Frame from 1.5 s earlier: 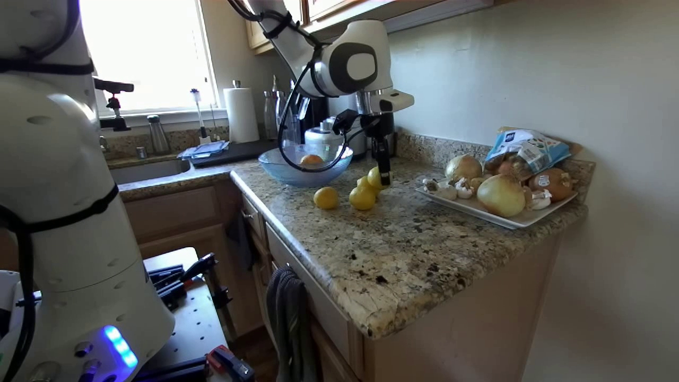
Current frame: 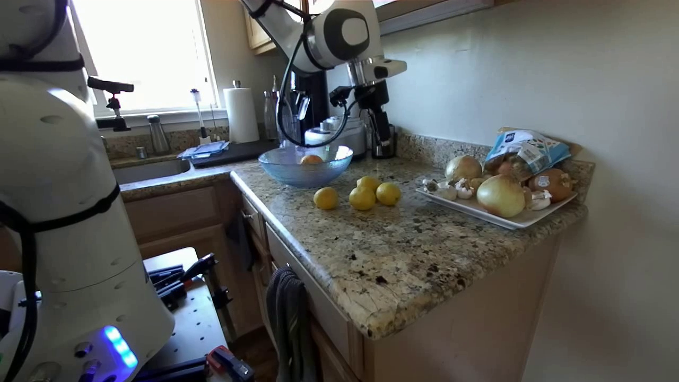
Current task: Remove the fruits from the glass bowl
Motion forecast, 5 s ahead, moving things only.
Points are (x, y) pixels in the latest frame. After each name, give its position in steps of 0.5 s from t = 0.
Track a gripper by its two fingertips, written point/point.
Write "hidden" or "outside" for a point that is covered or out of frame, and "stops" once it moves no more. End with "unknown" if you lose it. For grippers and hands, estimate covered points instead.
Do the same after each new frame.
red-yellow apple: (311, 167) (311, 167) (311, 167) (311, 167) (311, 167) (311, 167) (311, 167) (311, 167) (311, 167) (311, 162) (309, 133)
gripper: (388, 153)/(381, 145) (343, 123)/(336, 117) (307, 126)/(297, 121) (308, 149)/(291, 144) (314, 159)/(292, 157) (322, 161)/(297, 164) (323, 162)/(298, 165) (324, 167)/(299, 170) (323, 168)/(300, 171) (324, 164)/(301, 165) (320, 139)/(299, 136)

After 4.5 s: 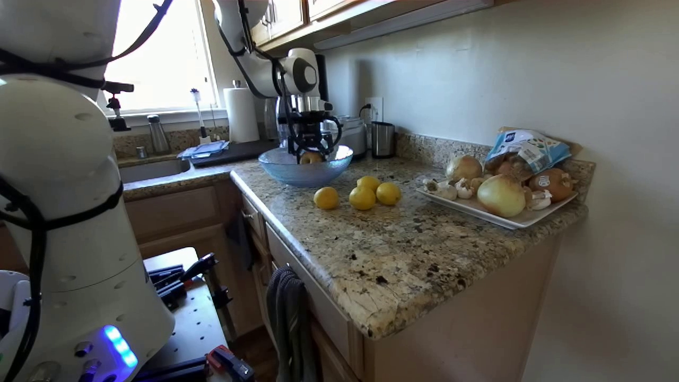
red-yellow apple: (311, 163) (309, 135) (321, 117) (346, 130) (365, 147) (369, 166) (367, 169) (388, 182) (404, 197) (408, 202) (409, 203)
gripper: (324, 165)/(301, 166) (320, 141)/(299, 138) (332, 121)/(315, 119) (353, 129)/(342, 127) (365, 156)/(364, 150) (361, 178)/(371, 169) (359, 177)/(370, 168) (378, 191)/(389, 180) (399, 212)/(409, 199) (404, 205)/(415, 192) (402, 186)/(412, 174)

